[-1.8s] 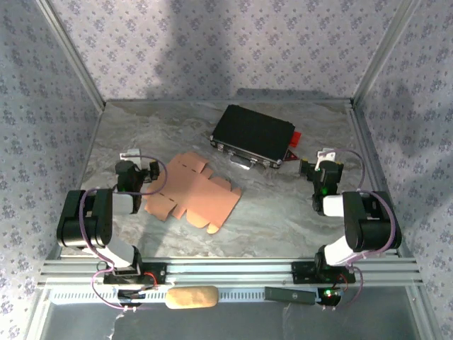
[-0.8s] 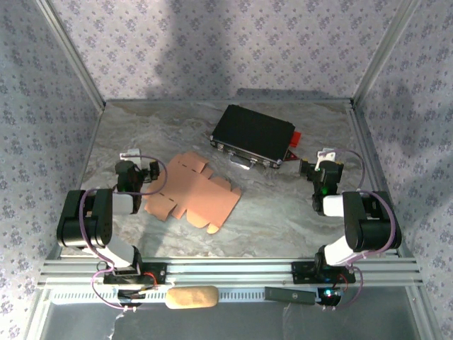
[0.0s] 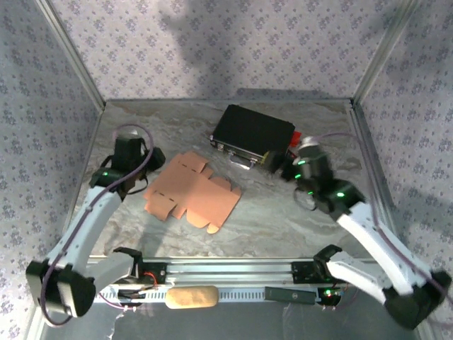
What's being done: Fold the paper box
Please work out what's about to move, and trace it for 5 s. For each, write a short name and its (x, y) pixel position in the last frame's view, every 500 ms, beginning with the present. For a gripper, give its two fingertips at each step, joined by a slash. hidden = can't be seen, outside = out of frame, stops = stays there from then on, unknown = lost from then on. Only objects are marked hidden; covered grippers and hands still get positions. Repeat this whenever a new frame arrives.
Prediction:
orange paper box: (192, 191) (192, 191) (192, 191) (192, 190) (192, 188) (192, 186) (203, 176) (220, 161) (239, 142) (248, 131) (250, 133)
robot's left gripper: (149, 160)/(159, 154) (152, 185)/(158, 180) (155, 188)/(161, 185) (157, 189)/(162, 185) (158, 188)/(162, 185) (158, 188)/(163, 185) (143, 171)/(152, 159) (162, 171)/(167, 158) (185, 166)/(189, 153) (210, 158)/(234, 172) (222, 149)/(245, 168)
robot's right gripper: (269, 157)/(290, 165) (228, 210)/(248, 212) (223, 211)/(238, 216) (221, 208)/(233, 215) (218, 200)/(228, 207) (217, 201)/(222, 204) (221, 174)/(221, 174) (232, 163)/(233, 163) (245, 147)/(245, 147) (254, 126)/(254, 127) (253, 131)/(254, 131)

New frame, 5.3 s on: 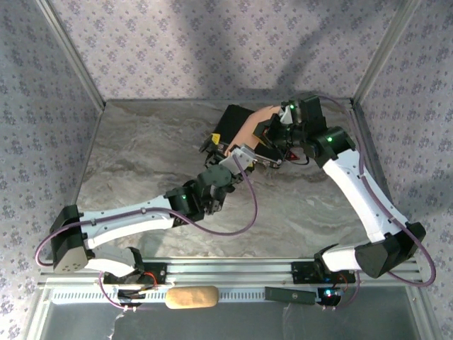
orange paper box: (251, 134) (251, 134) (251, 132) (217, 108) (202, 101) (202, 102) (202, 108) (202, 118) (212, 157) (216, 177) (225, 188)
robot's left gripper: (219, 137)/(244, 154) (228, 137)/(245, 151) (239, 143)/(240, 143) (204, 116)/(204, 116) (184, 107)/(184, 107) (184, 106)/(185, 106) (181, 104)/(181, 104) (166, 116)/(181, 112) (145, 153)/(157, 141) (143, 151)/(158, 139) (166, 177)/(175, 167)
robot's right gripper: (253, 133)/(254, 134) (252, 133)/(252, 133) (252, 131)/(253, 133) (276, 128)/(286, 142) (246, 128)/(250, 137) (225, 122)/(225, 130) (224, 125)/(224, 129) (224, 130)/(225, 131) (226, 150)/(227, 149) (234, 154)/(234, 153) (225, 165)/(225, 164)

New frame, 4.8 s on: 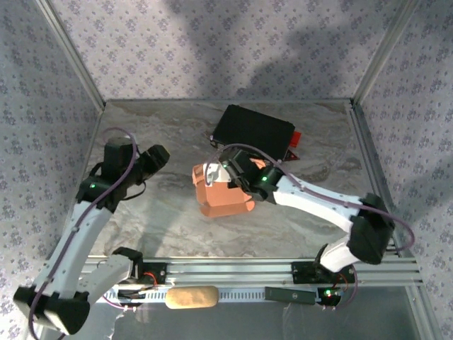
orange paper box: (226, 187) (222, 191) (222, 190) (222, 190) (221, 191) (219, 192) (216, 194) (214, 192) (214, 191) (214, 190) (213, 187)
robot's left gripper: (153, 164)/(166, 153) (173, 177)/(178, 174) (180, 185)/(195, 188) (183, 183)/(193, 186) (187, 184)/(187, 184) (184, 185)/(184, 185) (182, 184)/(182, 184) (181, 185)/(181, 185) (180, 187)/(181, 187) stops
robot's right gripper: (228, 162)/(228, 161) (221, 163)/(221, 162) (219, 163)/(219, 163) (218, 164)/(218, 163) (218, 169)/(220, 158) (229, 154)/(249, 157) (219, 161)/(222, 175) (218, 157)/(219, 164) (216, 155)/(217, 164) (211, 153)/(213, 162) (209, 154)/(211, 161)

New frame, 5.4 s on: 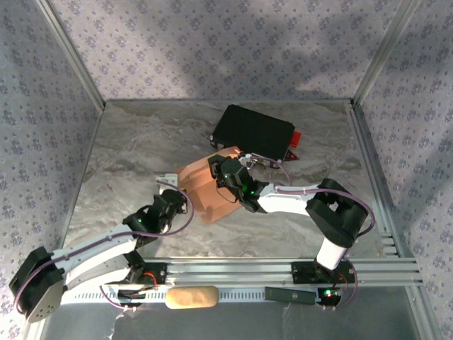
orange paper box: (212, 184) (215, 183) (216, 182) (217, 182) (220, 180) (225, 177) (228, 175) (229, 174) (229, 174) (230, 175) (230, 182)
robot's left gripper: (177, 189)/(182, 189) (172, 165)/(182, 161) (187, 174)/(198, 167) (192, 173)/(202, 165) (194, 169)/(202, 163) (162, 173)/(164, 170) (190, 178)/(190, 178) (201, 176)/(201, 176) (203, 177)/(204, 176) (202, 183)/(207, 179) (177, 202)/(186, 196)
robot's right gripper: (210, 158)/(210, 158) (213, 158)/(213, 158) (214, 157)/(214, 157) (214, 157)/(214, 157) (215, 157)/(215, 157) (228, 150)/(228, 150) (234, 147)/(234, 148) (234, 146)/(234, 146) (235, 143)/(235, 143) (235, 143)/(235, 144) (233, 155)/(233, 155)

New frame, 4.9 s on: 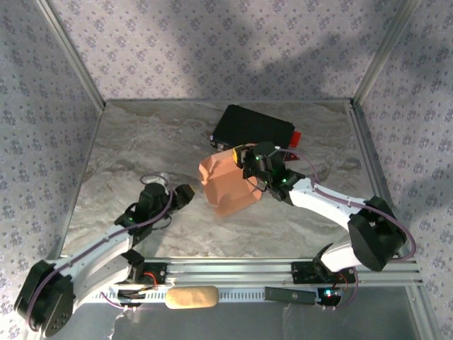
orange paper box: (231, 179) (228, 190) (227, 194) (227, 195) (228, 195) (228, 195) (225, 193) (226, 192) stops
robot's left gripper: (184, 196)/(192, 189) (169, 202)/(177, 198) (175, 204)/(181, 202) (185, 202)/(192, 201) (193, 200)/(200, 203) (196, 199)/(203, 202) (196, 198)/(203, 201) (197, 200)/(205, 203) (199, 198)/(206, 201) (200, 195)/(208, 197) (202, 193)/(206, 194)
robot's right gripper: (235, 151)/(235, 151) (224, 165)/(224, 166) (222, 173)/(222, 173) (220, 173)/(220, 174) (221, 171)/(221, 171) (219, 171)/(219, 171) stops

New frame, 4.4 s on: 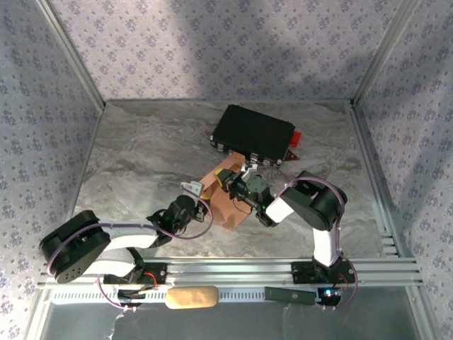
orange paper box: (226, 191) (226, 189) (226, 188) (224, 187) (221, 186) (217, 186) (216, 191) stops
robot's left gripper: (200, 195)/(207, 198) (201, 193)/(207, 195) (204, 190)/(206, 191) (203, 189)/(203, 189) (201, 180)/(201, 180) (189, 176)/(189, 176) (188, 183)/(188, 183) stops
robot's right gripper: (215, 172)/(215, 172) (216, 171)/(216, 171) (218, 168)/(218, 169) (216, 169)/(216, 172) (222, 160)/(222, 173) (253, 143)/(259, 155) (234, 148)/(245, 156) (224, 153)/(235, 160) (222, 153)/(228, 157) (233, 162)/(243, 168) (234, 177)/(244, 182)

